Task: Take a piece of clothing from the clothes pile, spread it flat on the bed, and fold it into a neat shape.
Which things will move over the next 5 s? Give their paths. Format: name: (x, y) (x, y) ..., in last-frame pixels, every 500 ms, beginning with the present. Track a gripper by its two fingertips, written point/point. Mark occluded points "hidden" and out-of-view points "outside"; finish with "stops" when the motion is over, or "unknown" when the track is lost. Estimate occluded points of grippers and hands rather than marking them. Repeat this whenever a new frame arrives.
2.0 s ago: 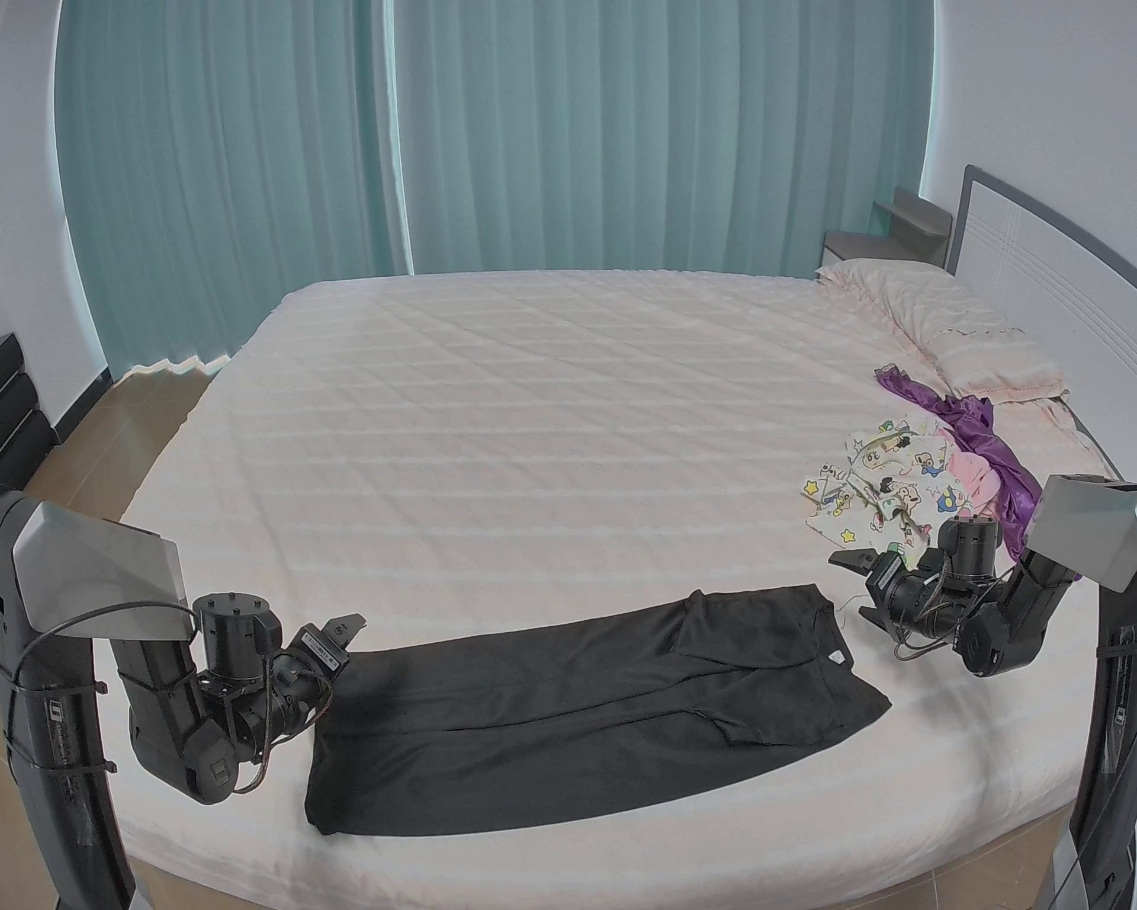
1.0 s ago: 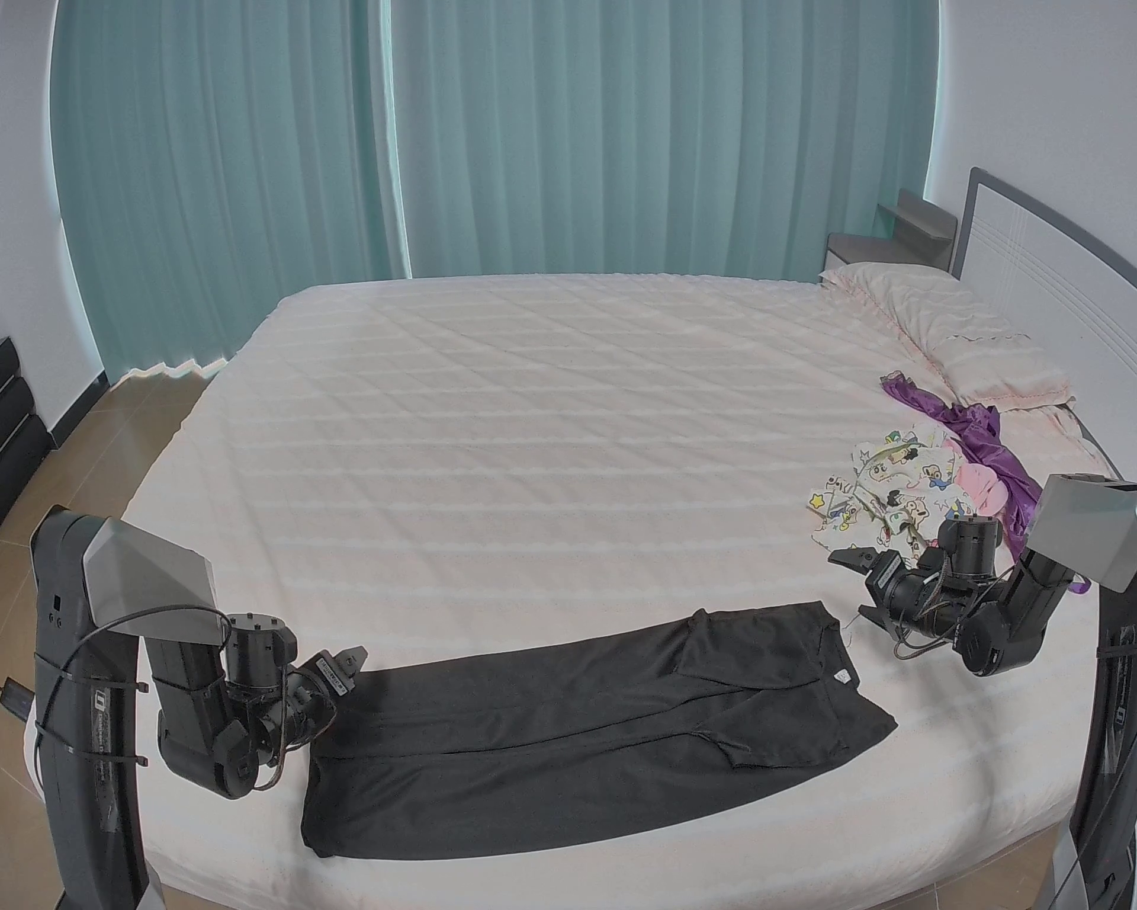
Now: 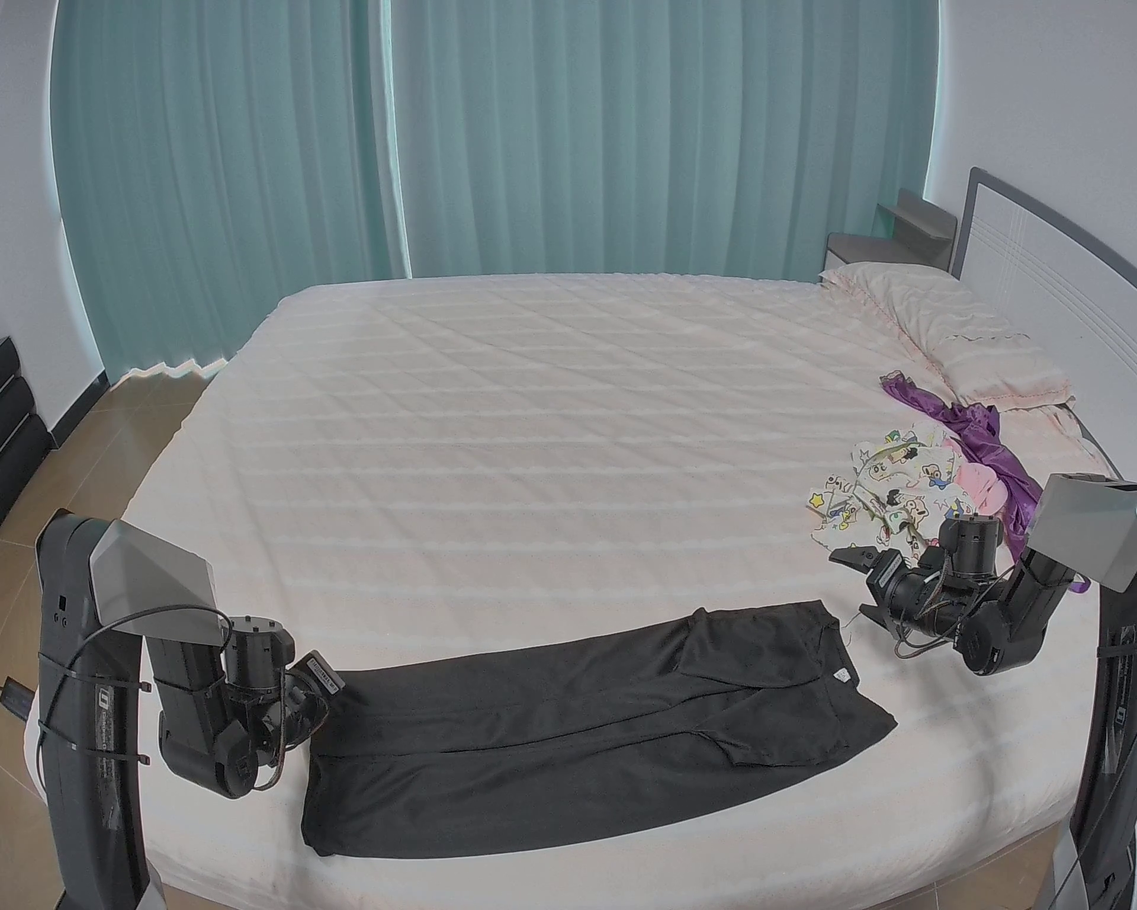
black trousers: (600, 734) (600, 734) (600, 734) (600, 734) (600, 734) (600, 734) (600, 734) (600, 734) (592, 734) (561, 736) (527, 734)
robot's left gripper: (319, 675)/(322, 672) (293, 693)/(343, 650) (302, 712)/(358, 680) (305, 720)/(367, 706) (322, 735)/(386, 737) (308, 742)/(372, 748) (330, 748)/(394, 758) (359, 751)/(363, 751) (327, 742)/(332, 742) (286, 728)/(291, 728) (216, 703)/(220, 701)

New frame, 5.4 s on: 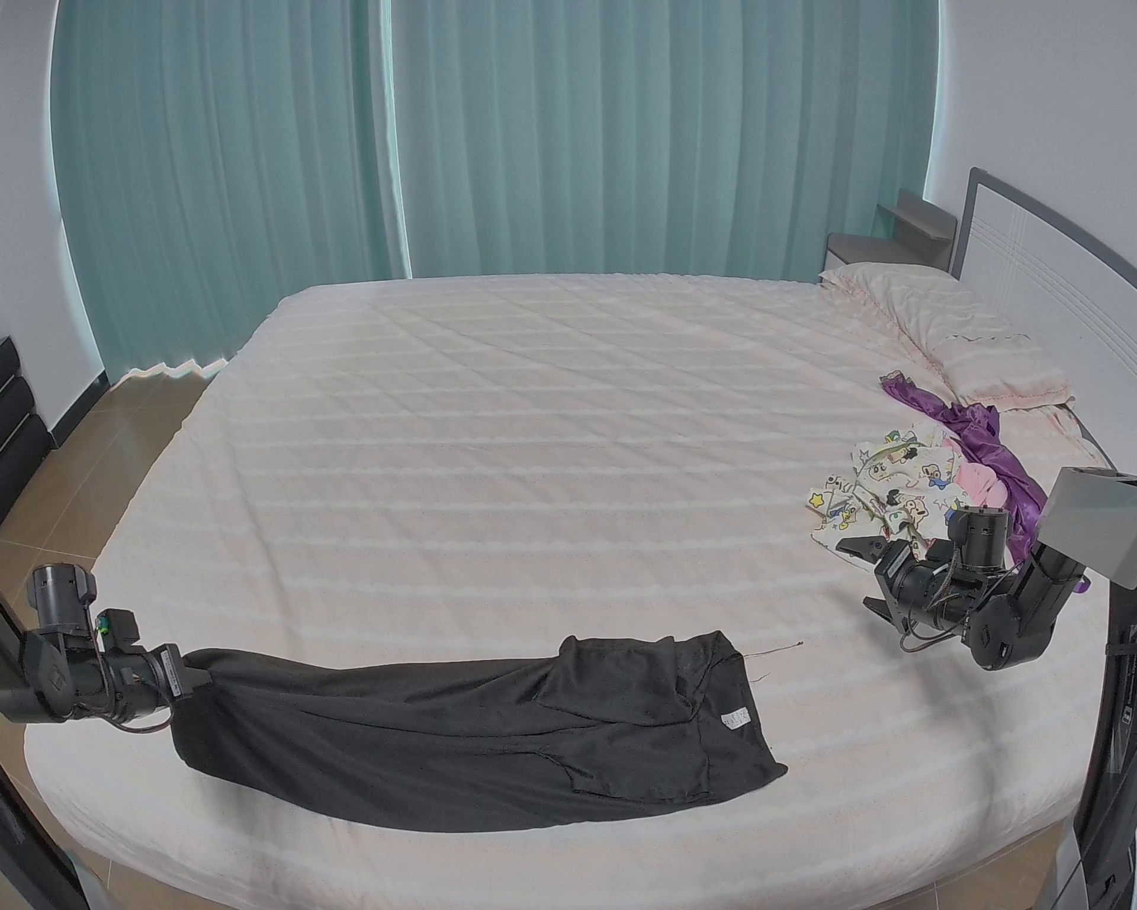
black trousers: (499, 732) (510, 734) (520, 736) (497, 735) (465, 735) (445, 737) (430, 739) (430, 732) (433, 699) (492, 700) (550, 701)
robot's left gripper: (205, 680)/(209, 679) (293, 682)/(299, 680) (389, 693)/(396, 691) (420, 692)/(427, 690) (448, 676)/(455, 674) (470, 673)/(489, 665) (455, 675)/(539, 630) (401, 711)/(471, 651) (371, 746)/(424, 678) (341, 733)/(382, 659) (327, 726)/(368, 657)
robot's right gripper: (843, 544)/(868, 598) (844, 541)/(868, 595) (844, 540)/(868, 594) (843, 540)/(867, 594) (840, 542)/(865, 596) (839, 544)/(864, 597) (839, 545)/(864, 598) (834, 551)/(859, 604) (812, 567)/(841, 619) (784, 568)/(820, 618) (729, 589)/(783, 631)

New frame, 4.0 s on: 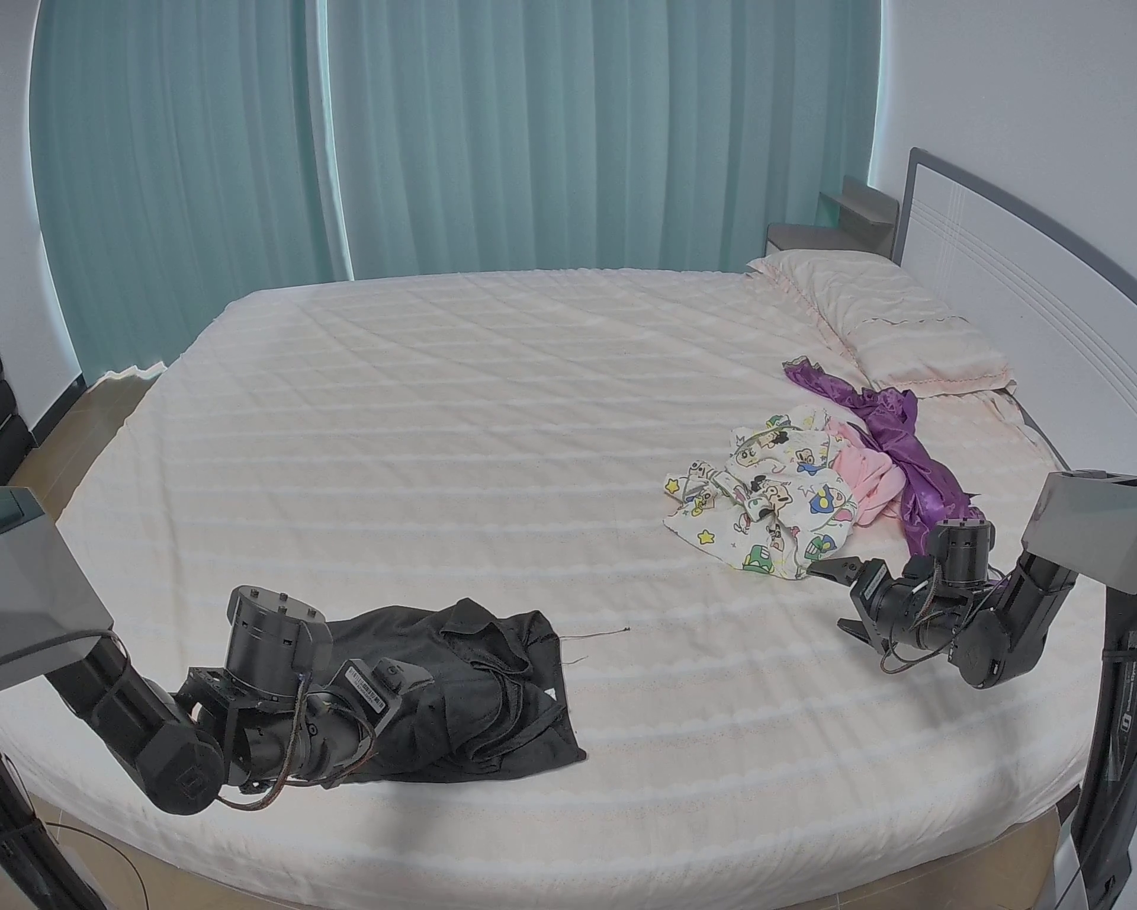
black trousers: (433, 699) (492, 700) (550, 701) (601, 706) (625, 713) stops
robot's left gripper: (371, 746)/(424, 678) (341, 733)/(382, 659) (327, 726)/(368, 657) (328, 722)/(365, 656) (329, 736)/(367, 670) (329, 737)/(368, 674) stops
robot's right gripper: (812, 567)/(841, 619) (784, 568)/(820, 618) (729, 589)/(783, 631) (638, 621)/(715, 618) (644, 652)/(700, 636) (721, 618)/(725, 618) (761, 617)/(765, 618) (680, 604)/(746, 618) (636, 623)/(714, 627) (678, 641)/(699, 640) (726, 627)/(729, 628)

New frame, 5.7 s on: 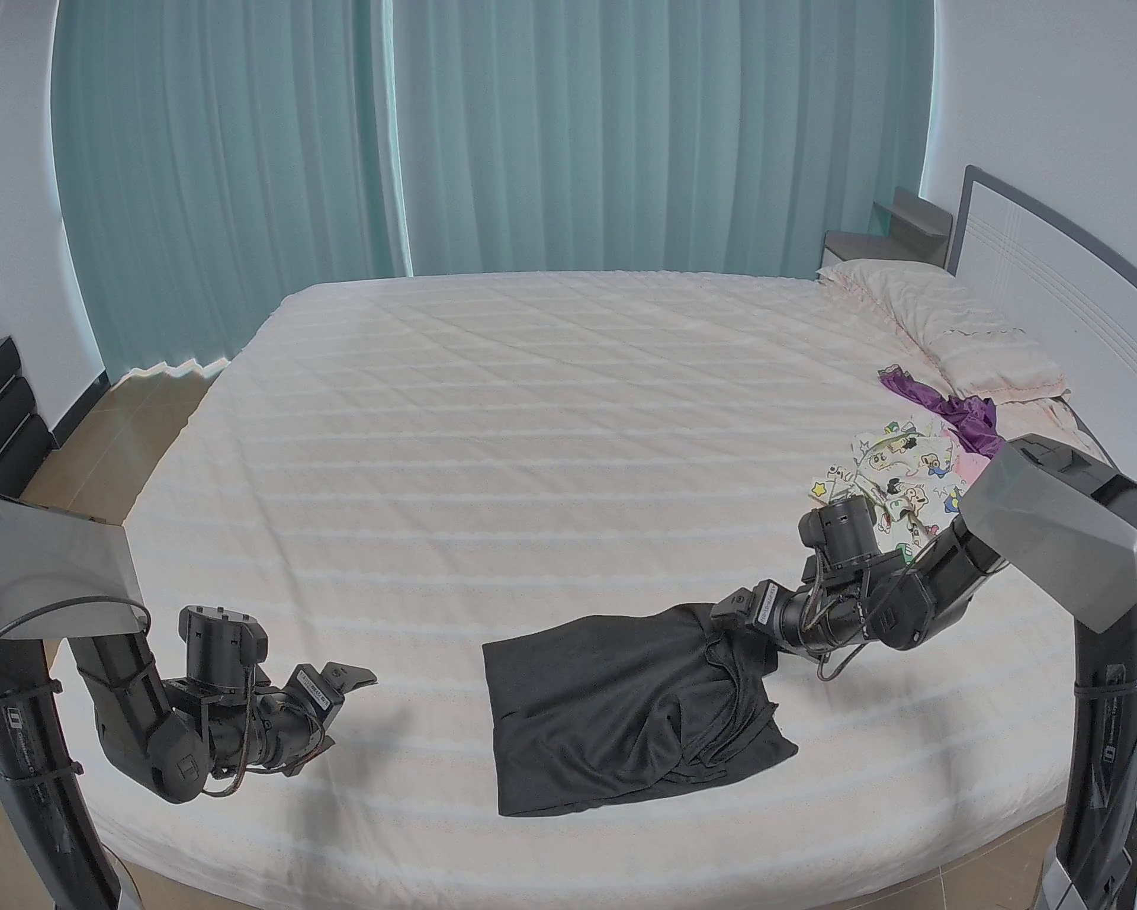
robot's right gripper: (716, 611)/(778, 643) (692, 676)/(756, 709) (689, 706)/(737, 726) (740, 732)/(744, 733) (790, 716)/(793, 716) (800, 693)/(819, 698) (746, 678)/(804, 704) (713, 713)/(774, 734) (750, 719)/(753, 720) (787, 712)/(790, 713) (783, 703)/(841, 707)

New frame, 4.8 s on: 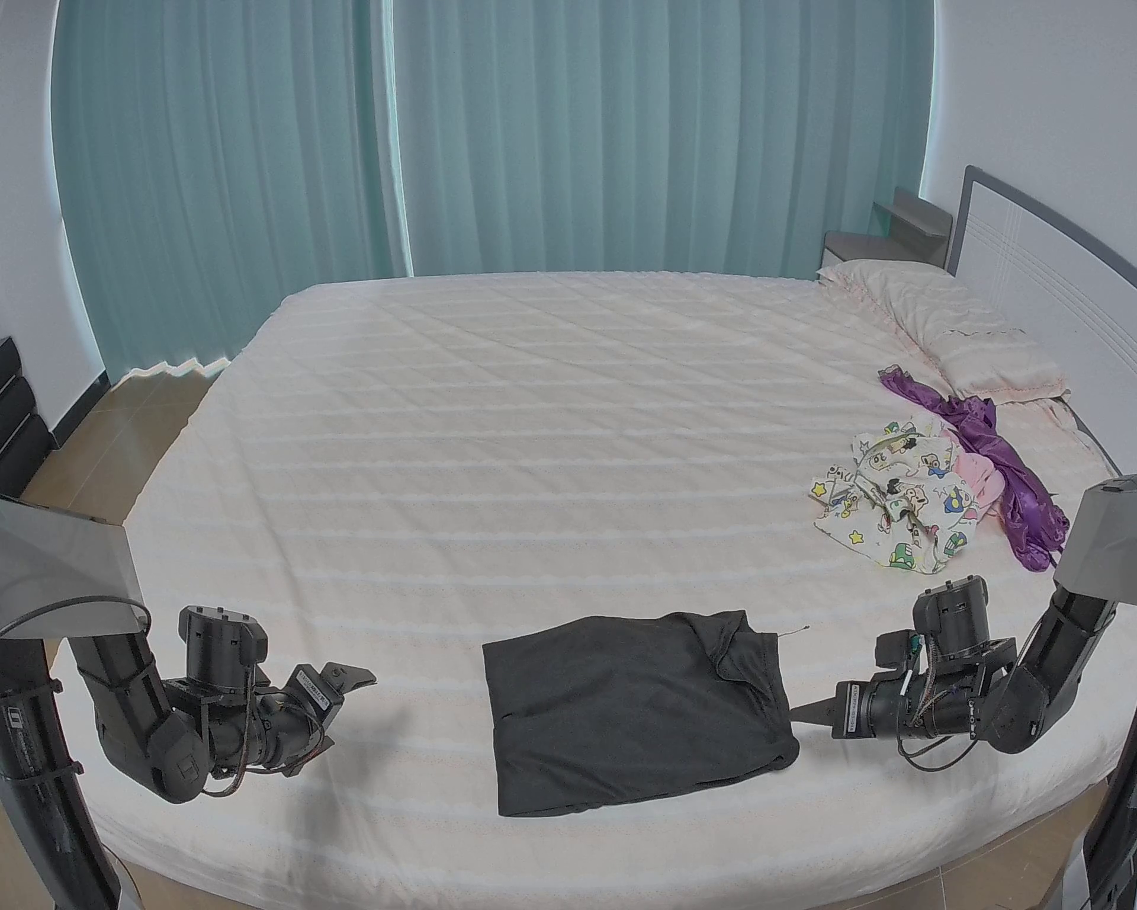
robot's right gripper: (794, 711)/(819, 712) (755, 648)/(809, 676) (685, 615)/(742, 649) (710, 620)/(723, 629) (752, 592)/(754, 595) (745, 572)/(778, 610) (753, 631)/(803, 674) (757, 702)/(794, 721) (798, 739)/(802, 740) (789, 732)/(840, 739) (758, 598)/(811, 634)

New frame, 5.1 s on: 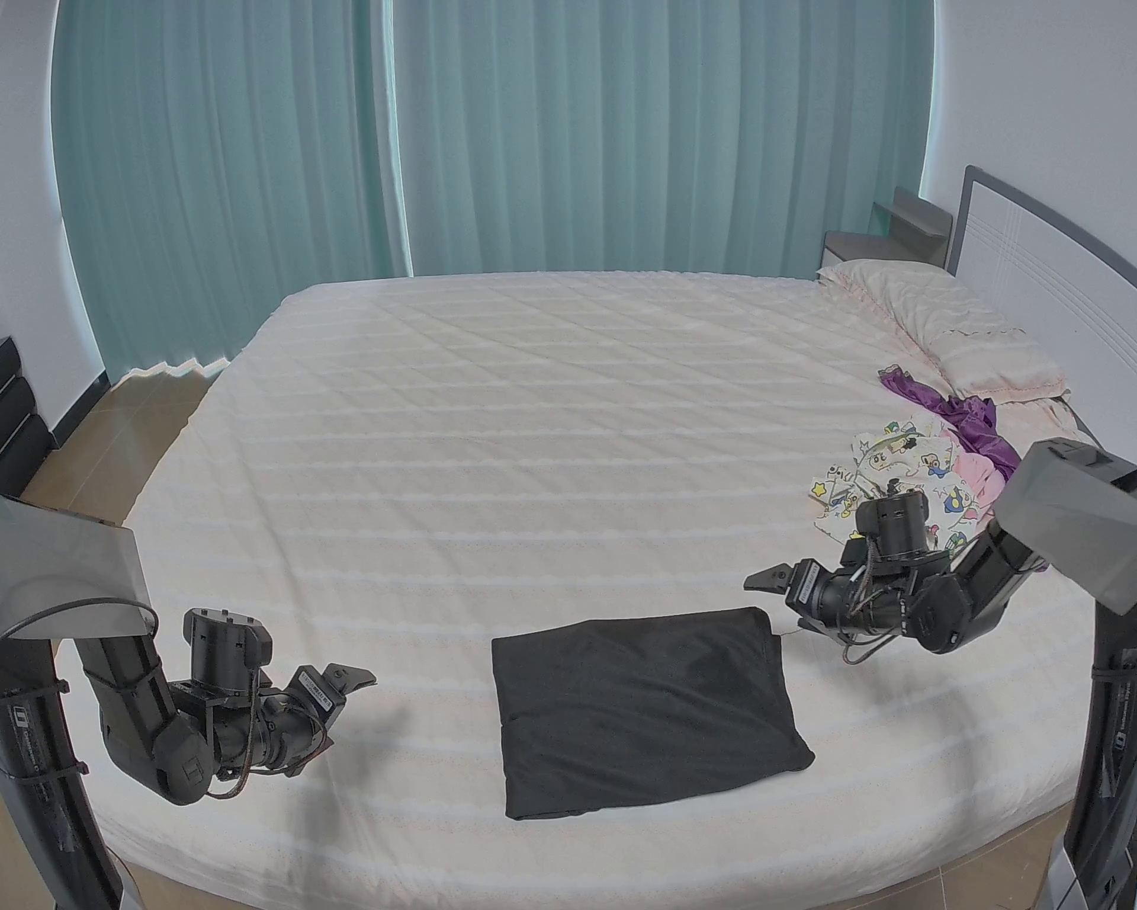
robot's left gripper: (331, 739)/(372, 679) (329, 739)/(371, 679) (330, 740)/(372, 680) (330, 740)/(372, 680) (337, 733)/(380, 673) (423, 701)/(489, 663) (479, 705)/(554, 687) (496, 695)/(571, 677) (503, 697)/(577, 677) (504, 697)/(578, 676) (530, 696)/(567, 687)
robot's right gripper: (748, 583)/(800, 620) (743, 596)/(755, 605) (771, 601)/(773, 603) (755, 577)/(800, 618) (772, 621)/(822, 657) (757, 657)/(811, 680) (736, 675)/(790, 687) (727, 690)/(781, 701) (747, 677)/(800, 691) (711, 682)/(766, 692) (723, 684)/(738, 686)

